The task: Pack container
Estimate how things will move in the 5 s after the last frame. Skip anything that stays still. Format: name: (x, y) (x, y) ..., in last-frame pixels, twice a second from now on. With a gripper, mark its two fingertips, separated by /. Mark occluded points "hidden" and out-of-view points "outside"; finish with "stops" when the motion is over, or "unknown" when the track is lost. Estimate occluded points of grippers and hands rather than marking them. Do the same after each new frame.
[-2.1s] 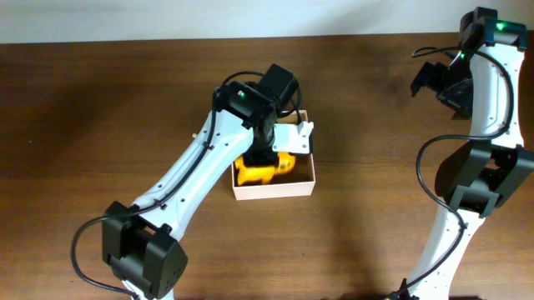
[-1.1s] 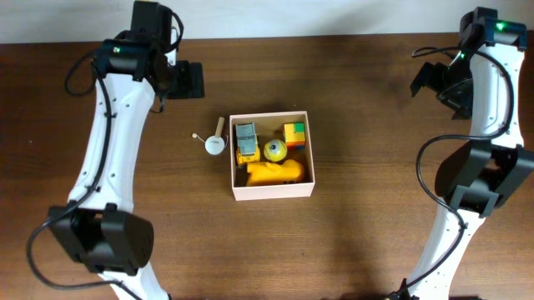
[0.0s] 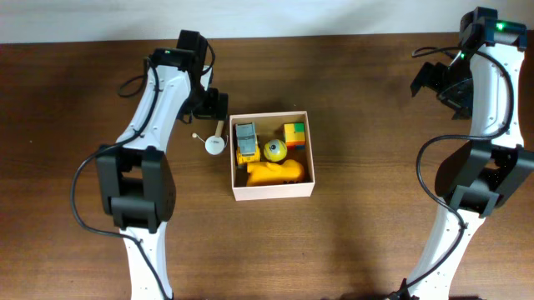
robot's left gripper: (186, 117)/(222, 119) (191, 121)/(225, 124) (193, 121)/(227, 123) (194, 122)/(227, 124) (191, 125)/(225, 125) (181, 133)/(216, 128) (184, 140)/(212, 136) (191, 136)/(214, 134) (188, 137)/(215, 141) (188, 134)/(213, 146) (191, 135)/(209, 144)

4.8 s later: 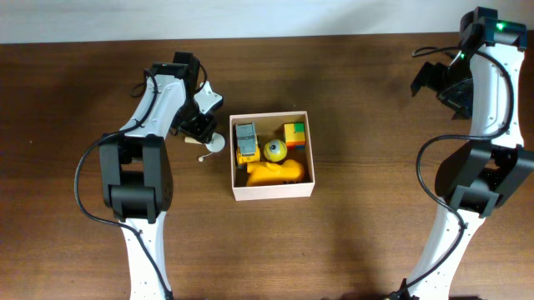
white rattle drum with wooden handle: (209, 142) (208, 144) (206, 141) (198, 135) (198, 137) (203, 125) (232, 99) (290, 123) (290, 135) (294, 146) (296, 151)
robot's left gripper: (191, 133)/(209, 142) (189, 145)/(209, 151) (187, 151)/(206, 153) (193, 145)/(199, 146) (196, 148)/(200, 148) (196, 134)/(200, 134) (224, 103)/(228, 105) (287, 131)/(288, 135) (276, 129)/(281, 142) (270, 130)/(279, 156) (280, 109)/(292, 133)

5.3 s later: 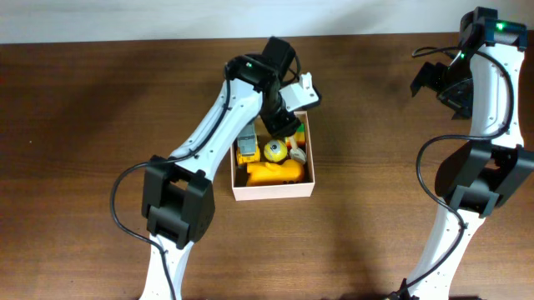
robot's left gripper: (282, 114)/(292, 133) (245, 103)/(272, 120) (144, 80)/(188, 89) (138, 80)/(182, 89) (126, 36)/(178, 40) (96, 65)/(154, 72) (127, 149)/(178, 156) (137, 175)/(185, 181) (142, 187)/(187, 193) stops

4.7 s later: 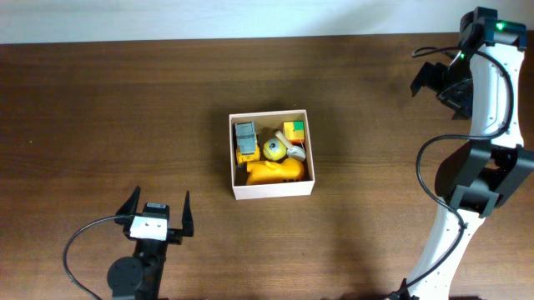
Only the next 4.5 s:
robot's right gripper: (414, 95)/(449, 115) (406, 91)/(441, 110) (395, 70)/(448, 82) (403, 89)/(458, 96) (389, 162)/(437, 165) (376, 182)/(422, 179) (361, 195)/(405, 184) (366, 193)/(411, 184) stops

